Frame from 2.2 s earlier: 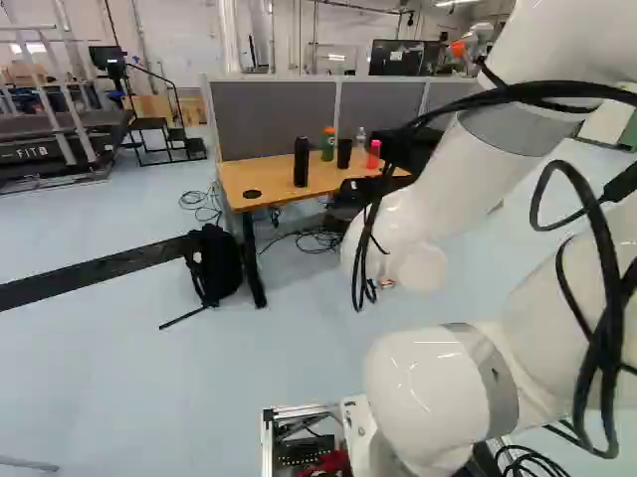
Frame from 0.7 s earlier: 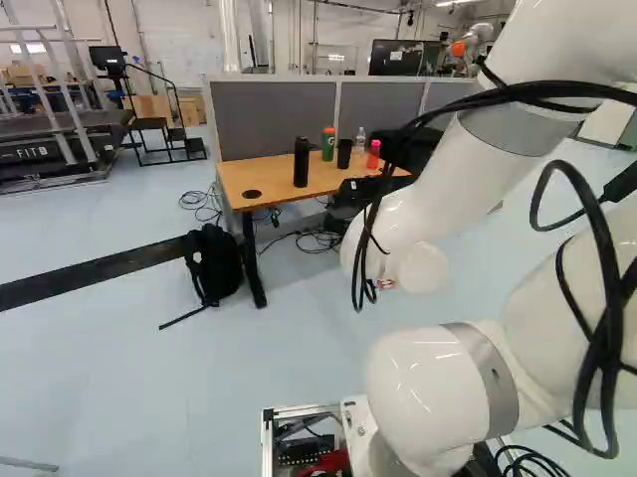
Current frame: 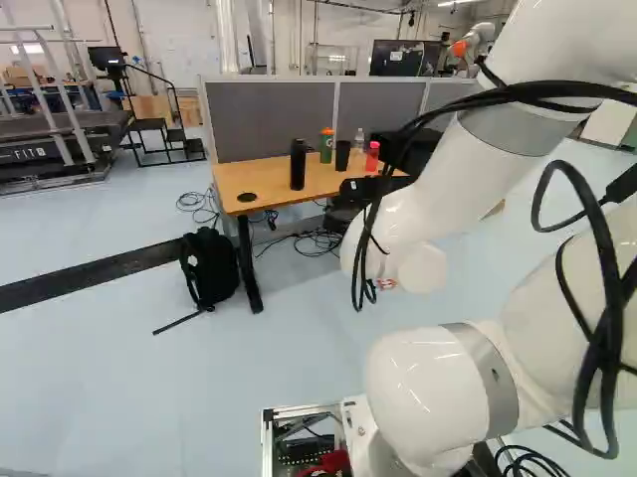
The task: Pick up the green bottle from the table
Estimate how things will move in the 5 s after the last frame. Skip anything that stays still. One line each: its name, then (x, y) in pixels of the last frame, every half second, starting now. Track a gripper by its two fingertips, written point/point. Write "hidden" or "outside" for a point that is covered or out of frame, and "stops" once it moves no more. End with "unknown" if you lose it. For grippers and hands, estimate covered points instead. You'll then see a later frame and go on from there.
green bottle with orange cap: (326, 146) (325, 152) (323, 158) (336, 165) (333, 173) (330, 178) stops
robot's right gripper: (326, 213)/(369, 211) (326, 213)/(369, 211) (326, 213)/(369, 211) (326, 213)/(369, 211) (326, 213)/(369, 211) (326, 213)/(369, 211) (327, 208)/(370, 207) (328, 200)/(369, 200) (326, 193)/(364, 193) (323, 179)/(361, 180) (322, 171)/(357, 171)

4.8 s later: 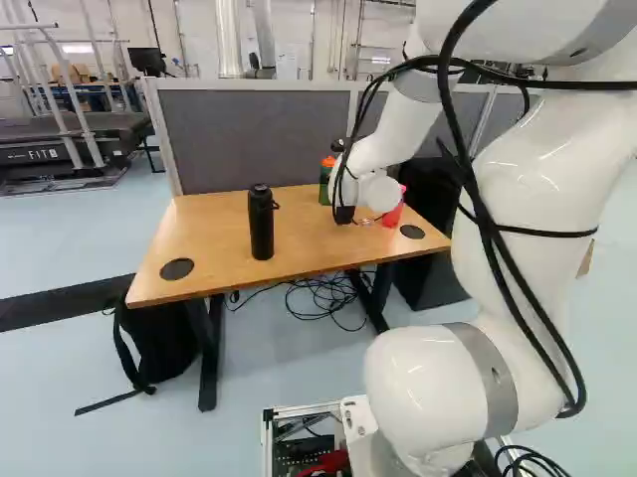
robot's right gripper: (322, 173)/(359, 174) (321, 169)/(356, 169) (318, 168)/(352, 168) (314, 165)/(347, 165) (310, 173)/(342, 170) (306, 171)/(337, 169) (310, 172)/(331, 170) (313, 171)/(328, 170) (313, 172)/(328, 171) (314, 171)/(329, 170) (314, 165)/(330, 163)

